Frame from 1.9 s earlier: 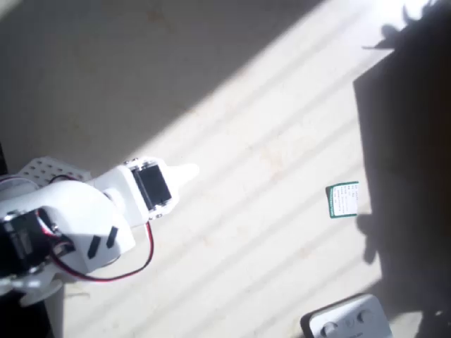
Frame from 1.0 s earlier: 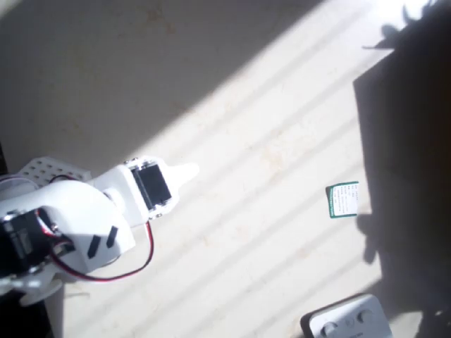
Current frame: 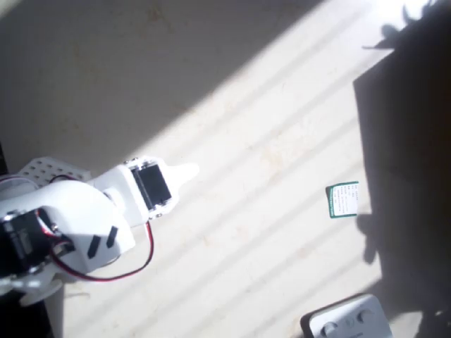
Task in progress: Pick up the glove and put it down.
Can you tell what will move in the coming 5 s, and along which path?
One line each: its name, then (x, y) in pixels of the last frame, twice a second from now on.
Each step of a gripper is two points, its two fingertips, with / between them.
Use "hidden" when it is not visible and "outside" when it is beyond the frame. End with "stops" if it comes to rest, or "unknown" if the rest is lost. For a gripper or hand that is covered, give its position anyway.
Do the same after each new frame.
gripper: (192, 172)/(192, 171) (193, 171)/(193, 171) (202, 172)/(202, 172) (279, 154)/(279, 154) outside outside outside outside outside outside outside

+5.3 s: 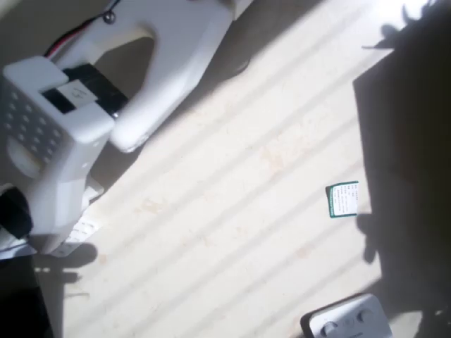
cream knitted glove: hidden hidden (409, 6) hidden (421, 183) (409, 225) (390, 213) (394, 203) (397, 195) stops
gripper: outside outside outside (417, 72)/(417, 71) (448, 199)/(449, 199) (426, 232)/(426, 232) (382, 217)/(382, 217) (368, 212)/(368, 212) (356, 211)/(369, 208) (361, 214)/(397, 206) (376, 149)/(416, 129)

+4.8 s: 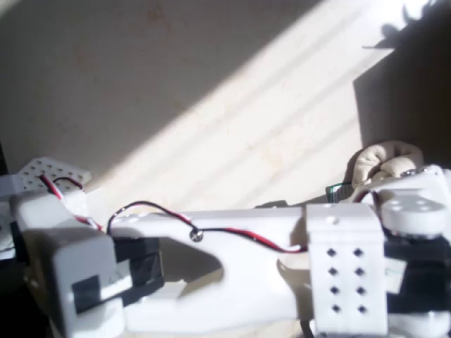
gripper: (379, 192)/(420, 179) (362, 118)/(398, 95) (350, 120)/(380, 102) (350, 120)/(350, 120) (350, 120)/(350, 120) (366, 120)/(366, 120) (300, 147)/(300, 147) (215, 174)/(215, 174) (223, 170)/(223, 170) (202, 172)/(202, 172) (195, 173)/(195, 173)

